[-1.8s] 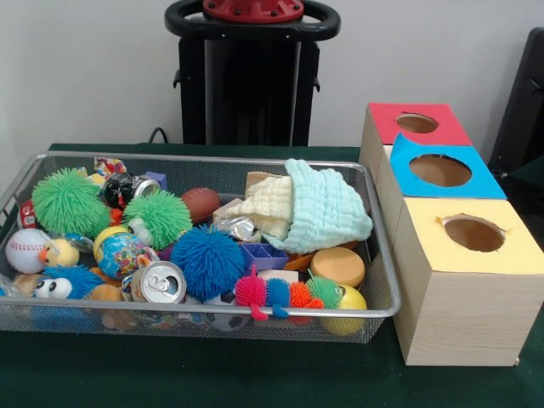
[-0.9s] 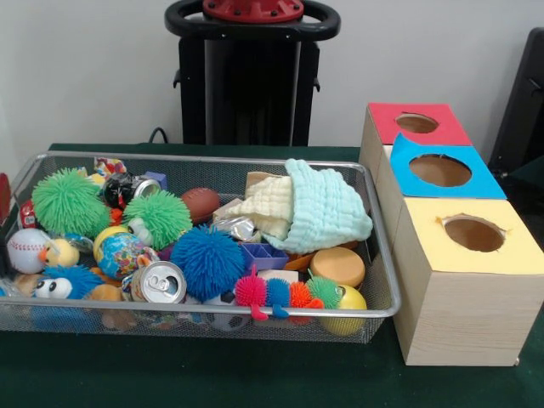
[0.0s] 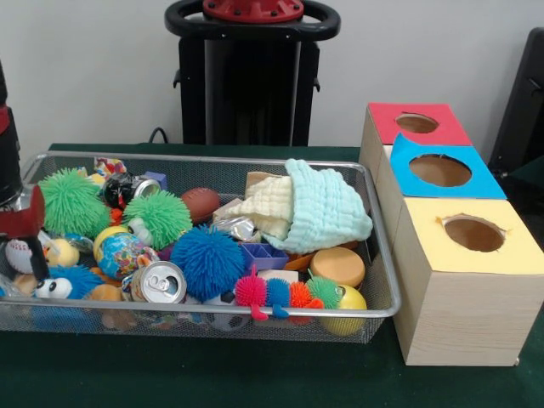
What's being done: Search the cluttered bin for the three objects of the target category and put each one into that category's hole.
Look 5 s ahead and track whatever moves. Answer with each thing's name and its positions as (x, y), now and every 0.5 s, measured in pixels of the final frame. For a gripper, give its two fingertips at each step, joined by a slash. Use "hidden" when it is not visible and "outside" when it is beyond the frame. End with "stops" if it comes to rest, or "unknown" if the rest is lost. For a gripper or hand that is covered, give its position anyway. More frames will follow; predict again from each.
crushed clear plastic bottle: (3, 292) (4, 291) (7, 289) (5, 288) (10, 284) (10, 284) (13, 282) (18, 279) (20, 276) (17, 277) (15, 278)
gripper: (30, 280)/outside (44, 294)/(7, 298) (31, 295)/outside (9, 300)/outside (11, 309)/outside (11, 309)/outside outside outside outside outside outside

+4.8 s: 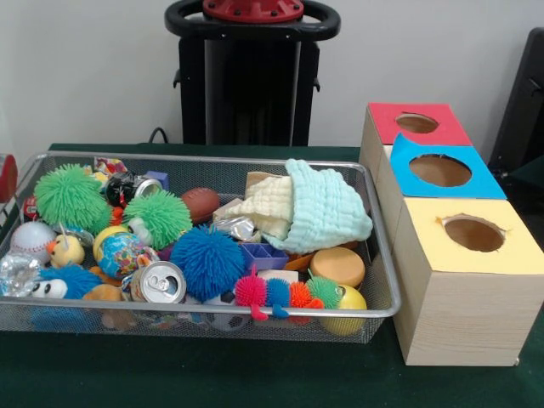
crushed clear plastic bottle: (16, 276) (14, 280) (11, 291) (11, 291) (10, 295) (10, 298) (10, 298) (10, 298) (9, 300) (8, 302) (8, 304)
gripper: outside (23, 250)/(23, 250) (40, 264)/(6, 266) (38, 277)/(4, 278) (38, 278)/(4, 280) (29, 281)/outside (28, 282)/outside (26, 284)/outside (25, 286)/outside (18, 292)/outside (16, 294)/outside

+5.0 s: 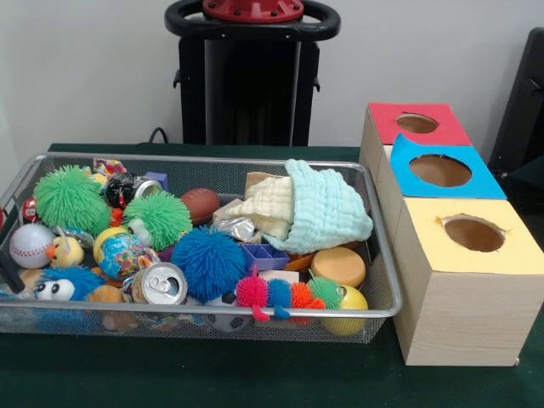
crushed clear plastic bottle: (8, 304) (8, 305) (8, 305) (8, 305) (19, 304) (22, 292) (12, 253) (3, 188) (55, 144) (146, 130) (202, 115)
gripper: (16, 294)/outside (17, 300)/outside (16, 301)/(1, 305) (16, 301)/(1, 305) (28, 297)/(10, 299) (27, 282)/(11, 284) (5, 245)/outside outside (31, 117)/(14, 119) (145, 108)/(129, 110) (197, 102)/(183, 103)

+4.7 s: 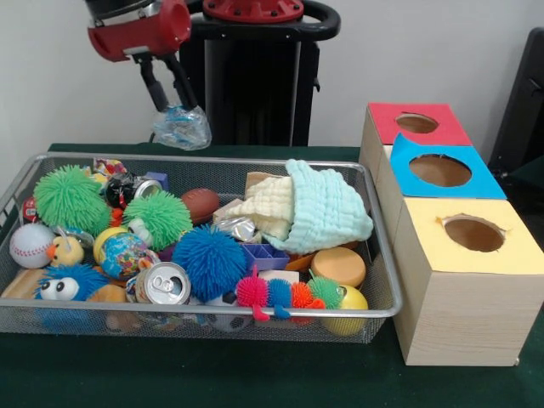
crushed clear plastic bottle: (182, 127) (215, 107) (291, 72) (366, 75) (351, 107) (352, 118) (393, 111) (411, 105) (416, 128) (405, 162) (403, 171)
gripper: (182, 108)/(167, 110) (216, 88)/(204, 90) (292, 54)/(279, 57) (366, 57)/(353, 60) (347, 96)/(335, 96) (348, 102)/(336, 101) (400, 93)/(388, 91) (415, 82)/(403, 80) (421, 106)/(407, 104) (406, 145)/(393, 141) (406, 155)/(394, 151)

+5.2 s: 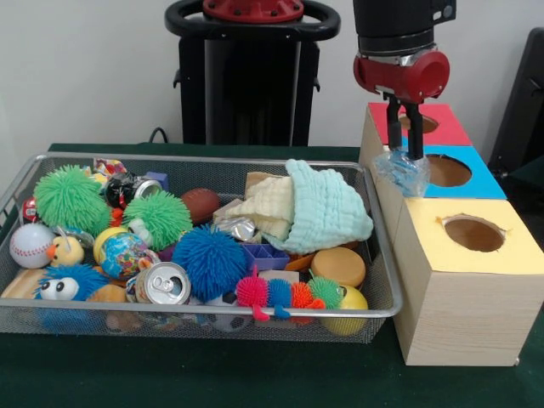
crushed clear plastic bottle: (403, 172) (404, 153) (403, 149) (409, 156) hidden hidden hidden hidden hidden hidden hidden
gripper: (405, 154)/(394, 150) (407, 134)/(396, 130) (397, 137)/(387, 133) (394, 155)/(393, 155) (437, 148)/(437, 148) (455, 134)/(455, 134) (398, 72)/(398, 72) (293, 45)/(293, 45) (210, 47)/(210, 47) (230, 70)/(230, 70) (261, 101)/(261, 101)

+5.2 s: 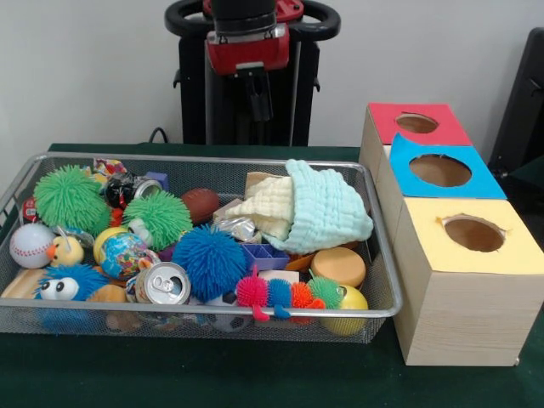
gripper: (261, 116)/(261, 116) (242, 132)/(242, 132) (232, 137)/(232, 137) (212, 136)/(212, 136) (183, 141)/(183, 141) (161, 182)/(161, 182) (136, 211)/(136, 211) (97, 200)/(97, 200) (64, 200)/(60, 199) (74, 202)/(45, 199) (71, 202)/(42, 199)

